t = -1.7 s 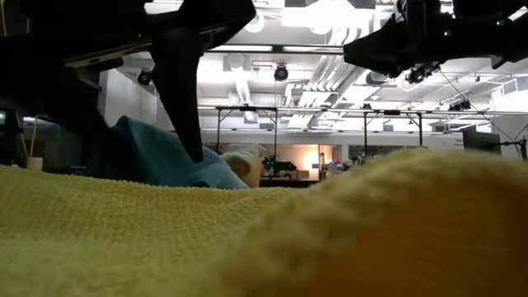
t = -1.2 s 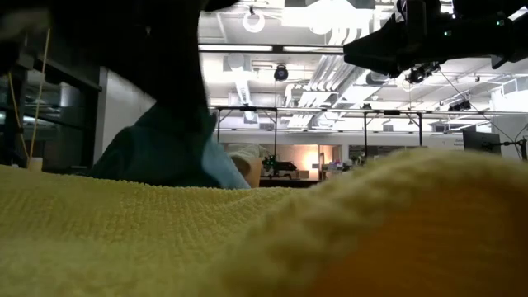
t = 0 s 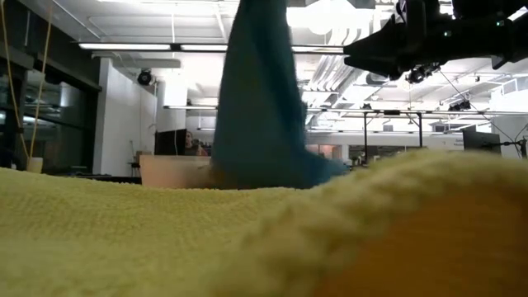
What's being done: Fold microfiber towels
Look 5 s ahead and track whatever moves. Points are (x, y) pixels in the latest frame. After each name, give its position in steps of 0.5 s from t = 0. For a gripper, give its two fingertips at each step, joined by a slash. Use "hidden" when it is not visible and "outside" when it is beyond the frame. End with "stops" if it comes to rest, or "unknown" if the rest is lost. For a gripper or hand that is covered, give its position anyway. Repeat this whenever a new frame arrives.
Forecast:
blue microfiber towel: (266, 120) (279, 93) (259, 117) (237, 144) (233, 148) (232, 148) (232, 148) (232, 148) (238, 141) (248, 129) (258, 115)
robot's left gripper: outside outside outside (231, 65)/(231, 65) (223, 67)/(223, 67) (223, 67)/(223, 67) (223, 67)/(223, 67) (223, 67)/(223, 67) (223, 67)/(223, 67) (208, 48)/(208, 48) outside
robot's right gripper: (344, 51)/(345, 60) (344, 49)/(345, 61) (345, 50)/(344, 62) (358, 60)/(348, 76) (343, 114)/(324, 125) (304, 170)/(293, 170) (304, 185)/(294, 184) (300, 185)/(295, 185) (303, 190)/(300, 189) (314, 157)/(314, 157) (369, 35)/(369, 35)

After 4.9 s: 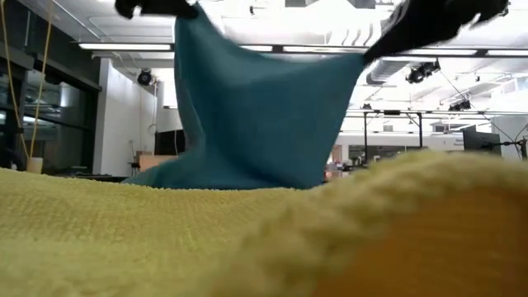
blue microfiber towel: (256, 119) (268, 98) (276, 89) (330, 37) (280, 144) (257, 159) (245, 167) (266, 166) (259, 166) stops
robot's left gripper: (198, 14)/(198, 14) outside outside outside (224, 67)/(224, 67) (216, 125)/(216, 125) (229, 118)/(229, 118) (229, 118)/(229, 118) (232, 119)/(232, 119) stops
robot's right gripper: (364, 60)/(364, 60) outside outside outside (445, 76)/(445, 76) (469, 136)/(469, 136) (465, 165)/(465, 165) outside outside (438, 150)/(437, 150) (412, 173)/(396, 167)

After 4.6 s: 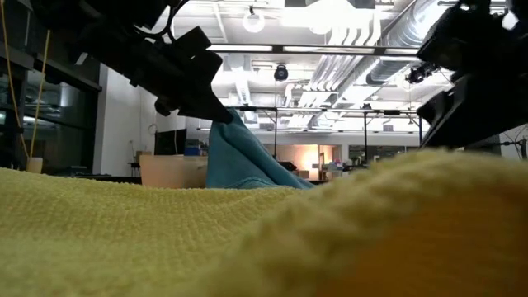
blue microfiber towel: (256, 166) (256, 166) (251, 166) (250, 166) (253, 165) (279, 159) (301, 165) (311, 173) (316, 184) (322, 193) (322, 193)
robot's left gripper: (232, 120)/(232, 120) (234, 117)/(234, 117) (234, 118)/(234, 118) (234, 118)/(234, 118) (234, 117)/(234, 117) (246, 99)/(246, 99) (253, 129)/(253, 129) (273, 139)/(274, 139) (269, 136)/(273, 137) (265, 129)/(271, 132) (257, 97)/(251, 90)
robot's right gripper: (425, 154)/(423, 154) (410, 179)/(393, 172) (400, 201)/(384, 190) (389, 194)/(377, 185) (373, 182)/(372, 181) (388, 137)/(388, 137) (391, 135)/(391, 135) (393, 144)/(393, 144) (394, 144)/(394, 144) (407, 157)/(408, 146) (398, 111)/(392, 115)

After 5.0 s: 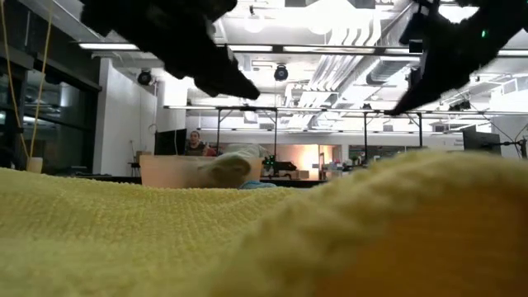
robot's left gripper: (257, 97)/(251, 90) (267, 168)/(248, 175) (264, 180)/(244, 185) (255, 184)/(234, 184) (259, 188)/(238, 189) (264, 189)/(237, 191) (272, 190)/(249, 194) (257, 208)/(228, 213) (265, 202)/(237, 205) (257, 202)/(247, 203) (255, 191)/(254, 191)
robot's right gripper: (398, 111)/(392, 115) (381, 64)/(372, 76) (379, 82)/(370, 91) (378, 80)/(369, 90) (376, 76)/(367, 86) stops

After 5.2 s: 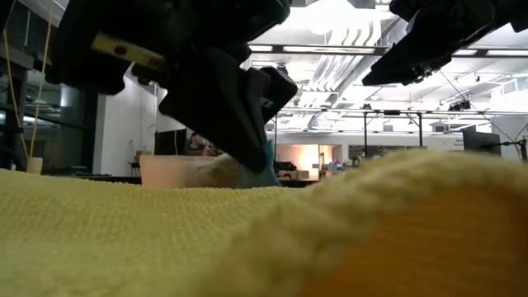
blue microfiber towel: (312, 186) (311, 184) (310, 182) (309, 180) (307, 176) (304, 178) (304, 178) (305, 178) (311, 174) (341, 148) (361, 133)
robot's left gripper: (264, 167)/(263, 167) (292, 159)/(292, 159) (299, 153)/(299, 153) (292, 159)/(292, 159) (276, 138)/(276, 138) (263, 148)/(263, 148) (266, 145)/(266, 145) (267, 144)/(267, 144) (267, 144)/(267, 144) (263, 69)/(263, 69) (278, 70)/(278, 70)
robot's right gripper: (373, 71)/(365, 82) (381, 43)/(367, 60) (374, 28)/(361, 47) (375, 30)/(361, 47) (374, 36)/(362, 53) outside/(522, 136) outside outside outside outside (471, 65)/(471, 65)

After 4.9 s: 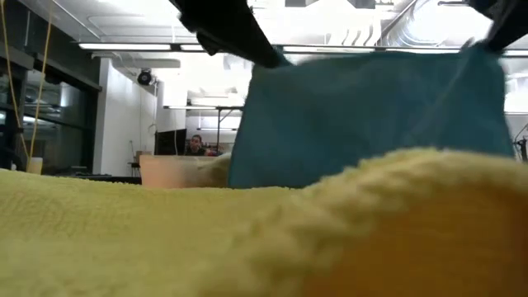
blue microfiber towel: (365, 128) (344, 151) (332, 167) (329, 177) (326, 185) (323, 192) stops
robot's left gripper: (277, 63)/(277, 63) (274, 96)/(274, 96) (264, 132)/(264, 132) (262, 148)/(262, 148) (257, 147)/(258, 148) (253, 140)/(260, 147) (268, 147)/(261, 148) (252, 188)/(245, 200) (248, 196)/(242, 205) (245, 201)/(244, 202) (244, 201)/(244, 201)
robot's right gripper: (490, 50)/(490, 50) (427, 115)/(427, 115) (415, 138)/(415, 138) (409, 148)/(409, 148) (408, 148)/(408, 148) (400, 148)/(404, 140) (418, 139)/(417, 135) (414, 128)/(411, 130) (428, 134)/(420, 135) (481, 169)/(454, 165) (484, 209)/(462, 201)

